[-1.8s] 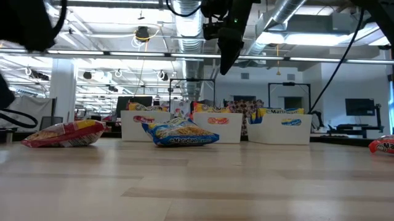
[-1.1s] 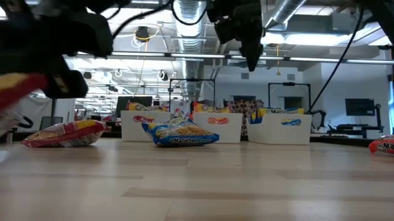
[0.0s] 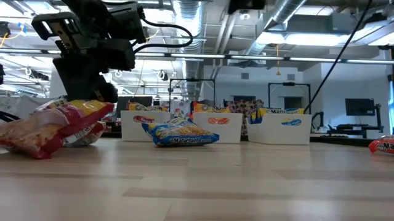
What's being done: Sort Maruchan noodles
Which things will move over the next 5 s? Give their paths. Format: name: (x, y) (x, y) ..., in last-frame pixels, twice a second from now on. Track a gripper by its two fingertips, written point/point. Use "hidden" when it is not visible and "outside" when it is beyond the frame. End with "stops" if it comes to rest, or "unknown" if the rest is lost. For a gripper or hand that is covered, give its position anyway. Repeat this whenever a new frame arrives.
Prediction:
dark red ramen packet: (52, 128) (62, 128) (71, 127) (79, 126) (101, 120) (119, 115) (122, 118) (125, 122) (141, 109) (155, 93) (161, 85)
robot's left gripper: (77, 104)/(77, 104) (86, 106)/(86, 106) (96, 103)/(96, 103) (98, 100)/(98, 100) (106, 97)/(106, 97) (127, 78)/(127, 78) (125, 75)/(125, 75) (120, 71)/(116, 66) (123, 50)/(119, 41) (132, 39)/(129, 32) (137, 42)/(137, 36)
robot's right gripper: outside/(230, 19) (155, 45)/(167, 64) (125, 74)/(139, 89) (129, 83)/(141, 94) (133, 83)/(143, 95) (134, 83)/(143, 95) (143, 93)/(144, 94) (155, 99)/(155, 99) (159, 89)/(160, 89) (165, 66)/(165, 66) (172, 67)/(172, 67)

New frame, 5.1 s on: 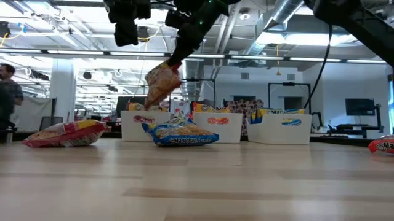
dark red ramen packet: (163, 83) (155, 90) (151, 102) (147, 110) (146, 113) (149, 118) stops
robot's left gripper: (137, 43)/(137, 38) (141, 44)/(141, 39) (141, 46)/(141, 41) (141, 46)/(141, 41) (141, 46)/(141, 41) (140, 48)/(140, 44) (135, 53)/(136, 49) (122, 57)/(123, 53) (109, 70)/(110, 65) (98, 67)/(97, 61) (100, 65)/(98, 60)
robot's right gripper: (169, 65)/(169, 65) (158, 70)/(158, 70) (153, 90)/(153, 90) (156, 98)/(156, 97) (157, 100)/(158, 100) (164, 106)/(164, 105) (173, 94)/(174, 93) (213, 89)/(214, 90) (227, 67)/(231, 71) (251, 38)/(258, 41) (345, 62)/(356, 60)

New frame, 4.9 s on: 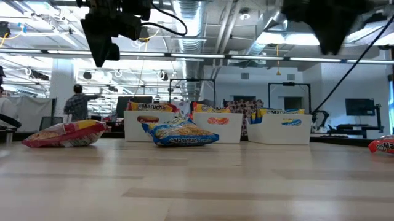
orange ramen packet: (389, 145) (389, 145) (389, 145) (390, 145) (392, 145) (390, 145) (379, 145) (367, 145) (360, 145) stops
robot's left gripper: (99, 65)/(98, 60) (100, 65)/(98, 60) (103, 65)/(102, 60) (104, 65)/(102, 60) (104, 66)/(102, 60) (105, 66)/(102, 60) (107, 66)/(105, 60) (108, 66)/(105, 60) (115, 66)/(113, 61) (120, 66)/(119, 61) (121, 66)/(119, 61)
robot's right gripper: (327, 56)/(338, 56) outside outside outside outside outside (344, 130)/(362, 134) (350, 91)/(364, 93) outside outside (373, 115)/outside

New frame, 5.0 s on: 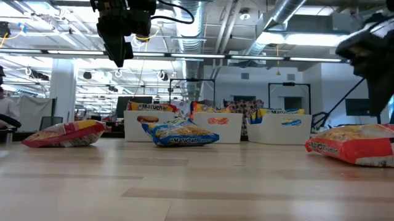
orange ramen packet: (360, 145) (361, 145) (362, 144) (351, 144) (304, 115) (257, 87) (227, 75) (222, 90) (218, 105) (215, 113) (215, 111)
robot's left gripper: (121, 66)/(119, 61) (121, 66)/(119, 61) (120, 66)/(119, 61) (120, 66)/(119, 61) (119, 69)/(118, 65) (114, 69)/(115, 65) stops
robot's right gripper: (373, 115)/outside (383, 136)/outside (388, 156)/outside (366, 130)/(367, 130) (303, 78)/(303, 78) (249, 56)/(249, 56) (224, 63)/(224, 63) (221, 83)/(221, 83) (215, 102)/(215, 102) (216, 101)/(216, 101) (219, 91)/(219, 90)

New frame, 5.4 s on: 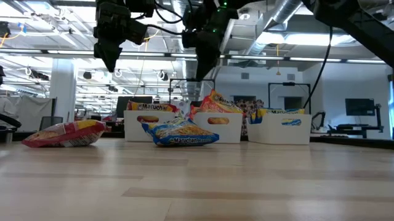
orange ramen packet: (215, 111) (215, 111) (219, 113) (223, 114) (224, 115) (225, 114) (224, 114) (221, 114) stops
robot's left gripper: (113, 71)/(114, 68) (101, 52)/(101, 48) (97, 42)/(99, 38) (97, 42)/(98, 39) (97, 42)/(99, 39) (97, 42)/(99, 39) (97, 42)/(99, 39) (97, 42)/(99, 39) (97, 42)/(99, 39) (91, 43)/(92, 40) (80, 33)/(82, 29)
robot's right gripper: (197, 80)/(198, 82) (193, 95)/(194, 96) (203, 115)/(204, 116) (207, 119)/(209, 120) (201, 107)/(202, 108) (211, 87)/(213, 89) (225, 102)/(227, 103) (214, 104)/(216, 105) (217, 95)/(219, 96) (224, 62)/(226, 64) (232, 42)/(234, 45)

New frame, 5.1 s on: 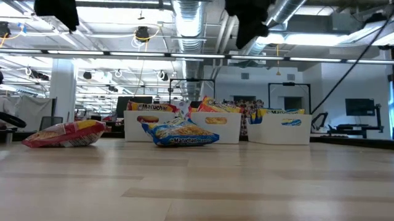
blue ramen packet: (180, 133) (180, 133) (180, 133) (180, 133) (180, 133) (180, 133) (181, 132) (184, 132) (187, 131) (210, 103) (239, 68)
robot's left gripper: (76, 30)/(78, 27) (60, 45)/(61, 42) (61, 47)/(61, 43) (69, 44)/(69, 39) (74, 43)/(75, 39) stops
robot's right gripper: (236, 46)/(238, 49) (234, 36)/(237, 42) (176, 18)/(180, 29) outside (176, 56)/(177, 65) (169, 105)/(171, 108) (173, 114)/(174, 115) (176, 130)/(176, 130) (177, 129)/(177, 129) (185, 96)/(185, 96) (223, 65)/(223, 65)

